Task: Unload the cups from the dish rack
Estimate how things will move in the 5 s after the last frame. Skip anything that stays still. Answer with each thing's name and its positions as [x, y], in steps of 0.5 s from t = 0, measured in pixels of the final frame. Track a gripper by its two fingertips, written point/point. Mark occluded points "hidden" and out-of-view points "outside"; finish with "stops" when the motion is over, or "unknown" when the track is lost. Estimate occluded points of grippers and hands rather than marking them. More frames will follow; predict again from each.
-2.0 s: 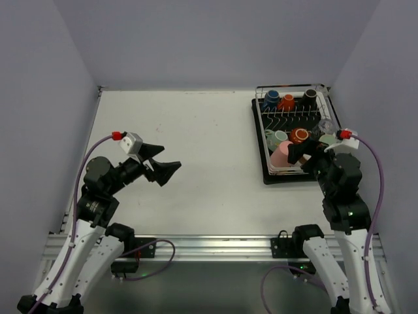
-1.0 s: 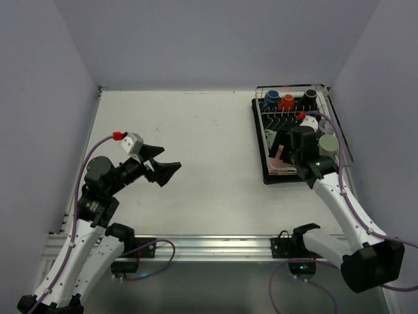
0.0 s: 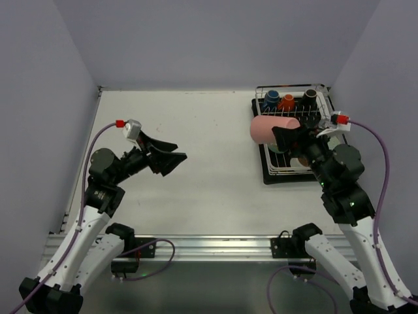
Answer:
pink tumbler: [274, 130] [221, 147] [203, 144] [160, 103] [140, 135] [133, 141] [130, 139] hidden [130, 139] stops
robot's left gripper: [178, 146]/[186, 155] [201, 157]/[203, 162] [202, 153]/[202, 153] [163, 105]/[163, 105] [147, 136]/[148, 136] [141, 142]/[148, 142] [129, 138]/[149, 138] [159, 124]/[182, 128] [172, 150]/[189, 164] [178, 160]/[194, 177] [179, 160]/[195, 177]
robot's right gripper: [274, 127]/[288, 129] [227, 143]/[231, 143] [220, 147]/[223, 148] [224, 163]/[237, 162] [228, 172]/[244, 170] [229, 174]/[245, 170] [228, 171]/[245, 168] [259, 157]/[276, 159] [295, 150]/[316, 162] [298, 150]/[319, 162] [297, 148]/[317, 159]

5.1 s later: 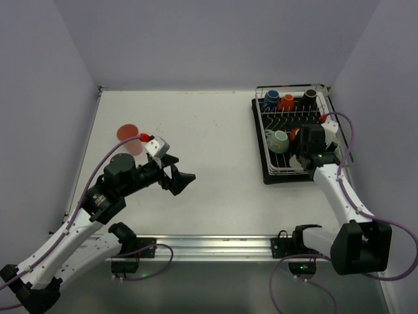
white and brown metal cup: [301, 160] [293, 154] [276, 140] [232, 156] [204, 147] [177, 132] [164, 142] stops
robot's left gripper: [180, 160]/[195, 176] [180, 160]/[196, 176] [195, 157]/[208, 169] [217, 162]/[221, 166] [217, 151]/[217, 151] [181, 136]/[181, 136] [169, 145]/[171, 145] [159, 138]/[177, 142] [163, 122]/[184, 134] [174, 164]/[189, 181] [178, 168]/[192, 188]
robot's right gripper: [297, 147]/[316, 158] [299, 146]/[314, 155] [280, 132]/[292, 138] [233, 153]/[238, 154] [225, 157]/[230, 159] [240, 163]/[253, 164] [240, 168]/[255, 169] [243, 167]/[258, 168] [276, 141]/[296, 149] [319, 136]/[341, 150] [316, 140]/[338, 150]

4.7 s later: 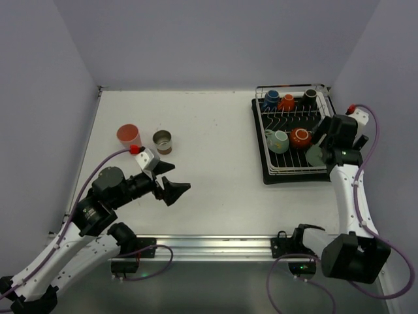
large pale green mug: [323, 150] [323, 150] [322, 150] [321, 150] [319, 147] [312, 140] [299, 131] [280, 127] [260, 128] [229, 126] [206, 139]
robot's left gripper: [176, 166]/[190, 185] [178, 169]/[192, 188] [178, 168]/[193, 187] [178, 168]/[193, 186] [184, 170]/[199, 187] [206, 162]/[218, 177] [235, 146]/[246, 155] [263, 127]/[272, 132] [261, 131]/[261, 131] [228, 125]/[229, 125] [212, 145]/[213, 145]
robot's right gripper: [321, 138]/[343, 151] [316, 140]/[338, 151] [318, 141]/[338, 149] [318, 140]/[337, 148] [320, 135]/[339, 145] [319, 128]/[338, 139] [302, 118]/[317, 129] [288, 115]/[298, 124] [275, 124]/[280, 131] [265, 138]/[275, 142] [265, 152]/[278, 155]

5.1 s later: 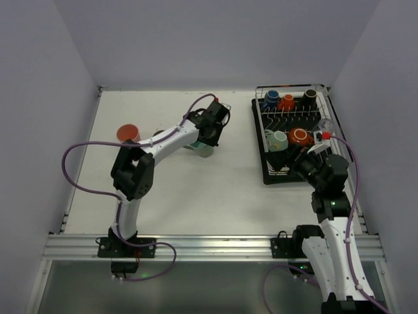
small green patterned teacup: [278, 141] [278, 141] [278, 141] [278, 141] [278, 141] [278, 141] [278, 142] [278, 143] [275, 139] [270, 136] [246, 166]
robot's left gripper: [212, 143]/[213, 143] [210, 140]/[214, 142] [208, 131]/[223, 138] [182, 122]/[203, 131] [173, 150]/[192, 160] [175, 151]/[194, 163] [176, 152]/[195, 164] [175, 151]/[194, 163] [176, 152]/[195, 164] [206, 151]/[219, 163] [239, 149]/[247, 157]
robot's right gripper: [265, 153]/[278, 156] [261, 157]/[274, 158] [263, 155]/[277, 157] [280, 129]/[296, 135] [279, 128]/[296, 128] [270, 137]/[287, 132] [267, 141]/[284, 136] [269, 142]/[284, 137] [274, 131]/[291, 128] [271, 126]/[288, 128] [254, 136]/[260, 140]

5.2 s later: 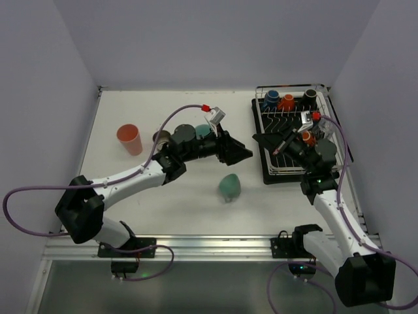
small green patterned teacup: [230, 188] [238, 225] [241, 226] [240, 226] [238, 226] [240, 226] [238, 227] [239, 228] [239, 221] [223, 191] [222, 183]
robot's left gripper: [245, 147]/[252, 154] [221, 159]/[228, 164] [220, 191]/[229, 202] [221, 197]/[230, 210] [215, 202]/[224, 215] [212, 203]/[220, 216] [209, 204]/[217, 217] [208, 204]/[217, 216] [207, 204]/[216, 215] [210, 196]/[220, 207] [212, 190]/[223, 197]
robot's right gripper: [254, 136]/[254, 136] [252, 160]/[253, 160] [249, 184]/[252, 184] [237, 204]/[249, 202] [235, 216]/[250, 214] [233, 223]/[249, 220] [230, 230]/[248, 227] [227, 222]/[244, 219] [232, 218]/[232, 218] [217, 188]/[217, 188] [216, 180]/[216, 180]

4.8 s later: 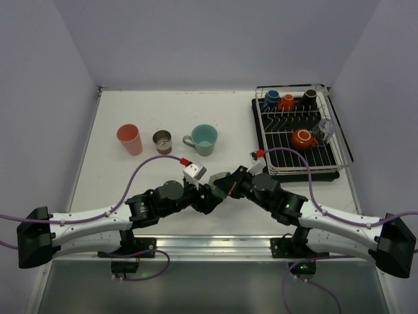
small green patterned teacup: [221, 185] [223, 180] [218, 179] [214, 180] [213, 183] [215, 184] [219, 180] [215, 184] [205, 184] [173, 168] [147, 162]
robot's left gripper: [211, 190]/[222, 199] [209, 189]/[221, 196] [208, 190]/[224, 200] [204, 186]/[218, 192] [202, 193]/[218, 200] [201, 189]/[219, 195] [207, 183]/[217, 186] [211, 187]/[212, 187] [196, 186]/[197, 186] [162, 163]/[162, 163] [138, 173]/[139, 173]
robot's right gripper: [215, 182]/[215, 182] [218, 177]/[218, 177] [213, 176]/[213, 176] [208, 178]/[208, 178] [211, 181]/[211, 181] [212, 181]/[212, 182] [211, 180]/[211, 180] [210, 183]/[210, 183] [205, 182]/[217, 187] [223, 186]/[242, 187] [228, 193]/[249, 190]

